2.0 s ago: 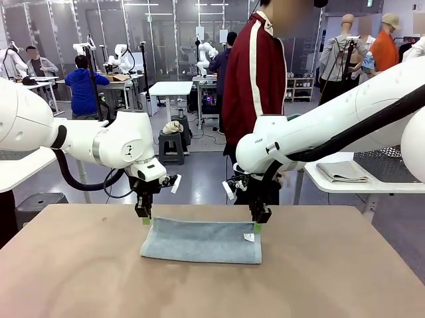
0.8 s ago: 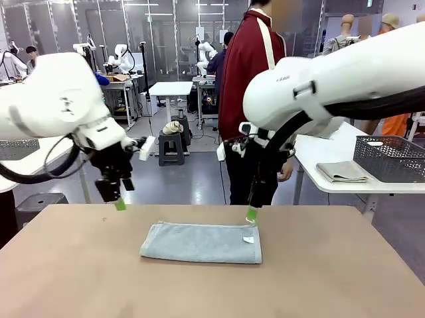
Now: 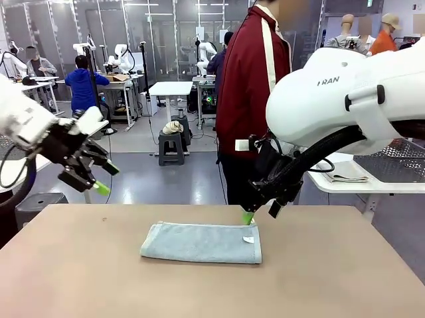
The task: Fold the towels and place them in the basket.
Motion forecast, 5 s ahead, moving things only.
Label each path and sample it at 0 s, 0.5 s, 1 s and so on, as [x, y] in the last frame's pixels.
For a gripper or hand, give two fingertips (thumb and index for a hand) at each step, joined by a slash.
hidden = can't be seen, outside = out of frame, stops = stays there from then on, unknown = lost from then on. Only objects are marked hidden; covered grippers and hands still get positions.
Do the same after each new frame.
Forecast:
green towel: hidden hidden hidden hidden hidden [304, 128] [306, 130] [305, 135] [304, 138] [306, 137] [320, 126]
hand on the left: outside outside outside outside outside [312, 113]/[309, 119] [318, 111]/[315, 118] [315, 118]/[311, 125] [311, 125]/[307, 132] [319, 122]/[316, 129] [339, 107]/[337, 114]
robot's left gripper: [109, 194]/[119, 175] [66, 190]/[79, 171] [55, 199]/[73, 182] stops
robot's right gripper: [272, 218]/[245, 223] [271, 215]/[246, 221] [271, 215]/[246, 221] [282, 220]/[253, 221] [277, 235]/[249, 231] [272, 241]/[245, 236] [271, 244]/[244, 239] [266, 246]/[240, 242] [265, 246]/[239, 242] [265, 246]/[240, 242] [263, 249]/[242, 246]

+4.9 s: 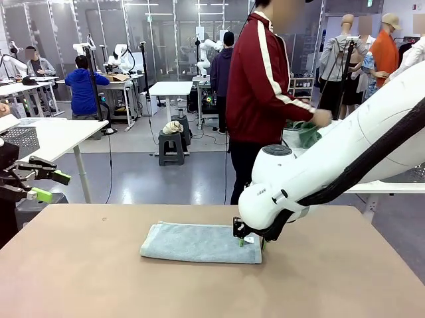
light blue towel: [202, 243] [202, 243] [203, 243] [209, 243] [218, 244] [218, 242] [211, 240] [203, 240] [195, 240] [190, 240] [189, 242]
green towel: [309, 135] [350, 98] hidden hidden [319, 142] hidden hidden hidden hidden hidden hidden
hand on the left: [330, 117]/[327, 125] [359, 84]/[360, 90] [337, 117]/[336, 124] [325, 134]/[324, 142] [317, 142]/[314, 150] outside outside outside outside outside outside
robot's right gripper: [263, 248]/[241, 245] [257, 248]/[246, 247] [250, 246]/[249, 246] [253, 246]/[250, 245] [268, 243]/[266, 243] [265, 229]/[262, 229] [243, 212]/[240, 212] [209, 210]/[207, 210] [187, 220]/[184, 220] [179, 228]/[177, 228] [178, 236]/[171, 236]

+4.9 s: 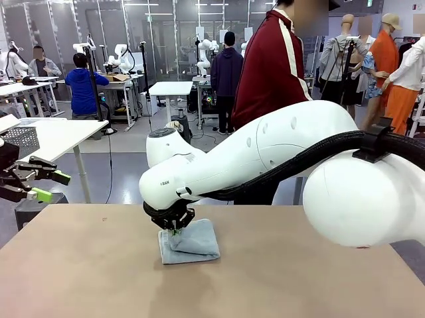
robot's right gripper: [177, 236]/[173, 236] [181, 235]/[166, 236] [180, 232]/[152, 232] [204, 212]/[174, 214] [233, 205]/[202, 204] [230, 206]/[199, 206] [230, 206]/[199, 206] [230, 207]/[199, 206] [228, 228]/[198, 227] [230, 236]/[201, 234] [228, 238]/[201, 235]

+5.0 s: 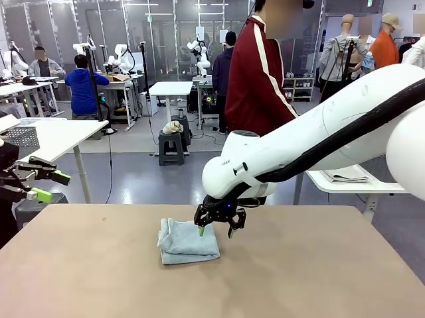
light blue towel: [189, 242] [189, 242] [189, 242] [189, 242] [190, 242] [190, 242] [191, 242] [223, 238] [278, 229] [302, 228] [308, 228]
hand on the left: outside outside outside outside outside outside [350, 174]/[344, 178] [349, 176]/[344, 182] outside [287, 178]/[282, 184] [278, 176]/[272, 183]
robot's right gripper: [228, 238]/[201, 235] [222, 239]/[200, 237] [219, 239]/[201, 238] [211, 241]/[209, 241] [210, 241]/[209, 241] [210, 241]/[209, 241] [210, 241]/[209, 241] [245, 234]/[244, 234] [293, 226]/[292, 226] [325, 223]/[323, 223] [325, 223]/[323, 223]

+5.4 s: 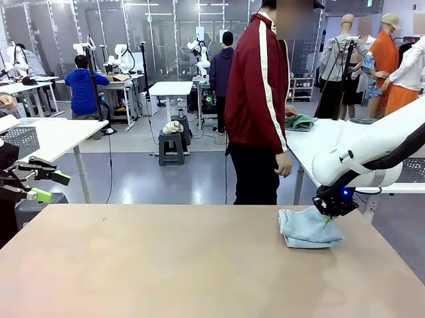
light blue towel: [310, 228] [332, 228] [342, 227] stops
green towel with loop: [300, 123] [300, 123] [300, 123] [299, 119] [298, 121] [293, 132] [275, 149] [231, 174] [192, 188] [184, 164] [185, 227]
hand on the left: [290, 170]/[285, 177] [284, 172]/[278, 179] [267, 173]/[260, 180] [284, 165]/[279, 172] [303, 147]/[298, 154] [307, 127]/[303, 137] [280, 136]/[275, 144] [222, 153]/[217, 160] [168, 161]/[167, 169] [136, 124]/[133, 130] [142, 182]/[139, 190]
hand on the right: [291, 116]/[297, 116] [297, 107]/[303, 107] [297, 114]/[303, 114] [301, 106]/[306, 107] [304, 107]/[309, 109] [302, 119]/[306, 122] [285, 128]/[289, 133] [247, 138]/[251, 145] [218, 159]/[221, 164] [228, 123]/[234, 127] [236, 183]/[241, 188]
robot's right gripper: [330, 224]/[328, 224] [353, 225]/[351, 225] [365, 224]/[358, 223] [375, 221]/[352, 219] [379, 194]/[358, 193] [378, 167]/[353, 163] [385, 186]/[357, 181] [386, 182]/[357, 176] stops

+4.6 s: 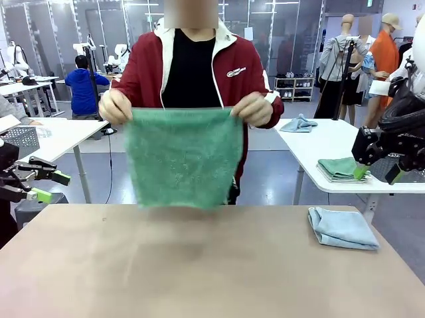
green towel with loop: [183, 157] [186, 244] [189, 271] [191, 266] stops
hand on the left: [131, 115]/[126, 121] [145, 198]/[142, 207] [152, 224]/[150, 234] [158, 215]/[155, 225] [164, 209]/[161, 219] [171, 204]/[166, 212] outside outside outside outside outside
hand on the right: [232, 113]/[239, 117] [237, 200]/[241, 206] [238, 228]/[242, 234] [242, 211]/[245, 216] [248, 189]/[252, 195] [254, 167]/[259, 173] outside outside outside outside outside
robot's left gripper: [52, 199]/[69, 182] [52, 199]/[69, 182] [52, 199]/[69, 182] [52, 199]/[69, 182] [52, 199]/[69, 182] [52, 192]/[71, 173] [73, 183]/[87, 166] [110, 203]/[117, 186] [119, 226]/[124, 208] [116, 228]/[122, 209] [113, 238]/[122, 216]
robot's right gripper: [386, 182]/[357, 177] [386, 182]/[357, 177] [386, 182]/[357, 177] [386, 182]/[357, 177] [387, 182]/[356, 176] [386, 175]/[344, 170] [335, 166]/[303, 176] [283, 171]/[274, 195] [259, 185]/[258, 209] [257, 187]/[256, 210] [255, 196]/[256, 223]

